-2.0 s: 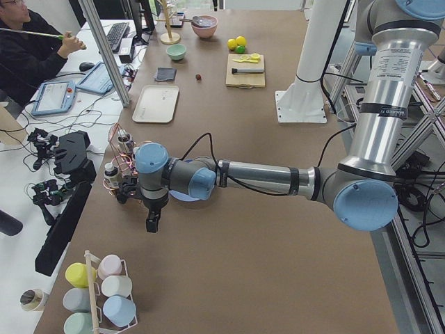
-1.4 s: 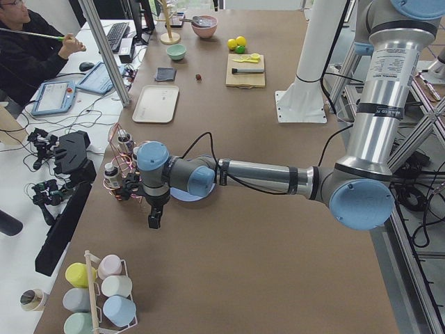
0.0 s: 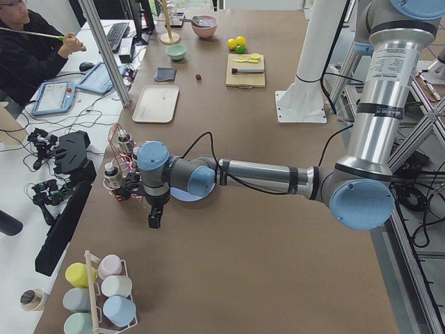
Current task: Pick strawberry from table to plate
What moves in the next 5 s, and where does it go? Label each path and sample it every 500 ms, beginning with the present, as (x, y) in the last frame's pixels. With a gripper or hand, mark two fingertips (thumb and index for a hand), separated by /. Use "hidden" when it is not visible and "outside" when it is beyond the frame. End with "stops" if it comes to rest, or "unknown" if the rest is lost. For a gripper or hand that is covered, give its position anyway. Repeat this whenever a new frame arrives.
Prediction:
blue plate: (192, 181) (192, 181) (192, 181) (192, 181) (192, 181) (192, 181) (192, 180) (192, 179) (191, 171) (190, 163) (190, 153)
human hand: (72, 33)/(83, 45) (74, 34)/(84, 45) (74, 39)/(84, 49) (74, 44)/(84, 53) (73, 49)/(84, 57) (74, 45)/(84, 54) (75, 39)/(84, 49) (76, 35)/(83, 46) stops
robot's left gripper: (157, 226)/(164, 204) (155, 223)/(163, 201) (151, 218)/(160, 197) (153, 209)/(161, 189) (165, 198)/(172, 180) (176, 205)/(183, 187) (181, 208)/(186, 194) (182, 206)/(185, 197) (183, 200)/(183, 199) (182, 192)/(182, 192) (181, 179)/(181, 178)

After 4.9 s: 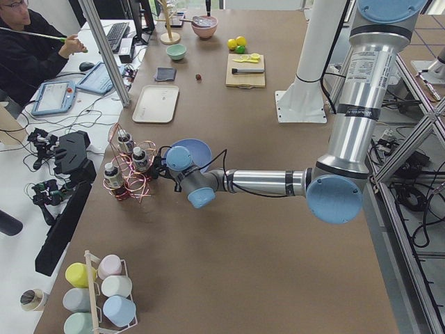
blue plate: (189, 157) (197, 137) (204, 118) (211, 104) (217, 103) (223, 103) stops
robot's left gripper: (181, 182)/(181, 182) (187, 159)/(187, 158) (196, 132)/(196, 132) (216, 117)/(216, 117) (225, 113)/(225, 113) (224, 117)/(224, 108) (218, 117)/(218, 103) (213, 119)/(213, 105) stops
robot's right gripper: (209, 18)/(209, 11) (209, 17)/(209, 11) (205, 21)/(204, 14) (202, 28)/(201, 23) (201, 35)/(201, 29) (198, 43)/(199, 37) (199, 60)/(201, 54) (206, 73)/(206, 65) (201, 78)/(202, 70) (200, 79)/(200, 71) (197, 82)/(197, 74)

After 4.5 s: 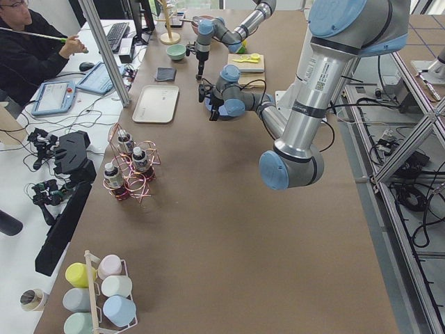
small red strawberry: (198, 77) (197, 75) (196, 72) (195, 70) (204, 77) (212, 84) (219, 93) (223, 101) (230, 102) (231, 101) (231, 99)
robot's left gripper: (211, 121)/(211, 106) (210, 121)/(210, 107) (210, 121)/(210, 106) (207, 122)/(207, 108) (192, 139)/(192, 124) (179, 162)/(180, 146) (173, 187)/(177, 169) (170, 191)/(175, 173) (170, 192)/(174, 173) (170, 195)/(174, 176) (160, 210)/(167, 191)
robot's right gripper: (200, 79)/(200, 71) (197, 82)/(197, 74) (197, 79)/(198, 76) (194, 72)/(195, 70) (200, 75)/(200, 72) (211, 86)/(210, 83) (223, 99)/(223, 96) (222, 105)/(222, 102) (221, 104)/(220, 96) (212, 75)/(212, 65) (205, 37)/(203, 28)

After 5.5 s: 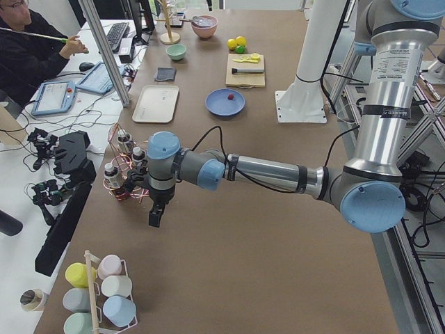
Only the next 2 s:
robot's left gripper: (156, 225)/(165, 204) (164, 235)/(171, 213) stops

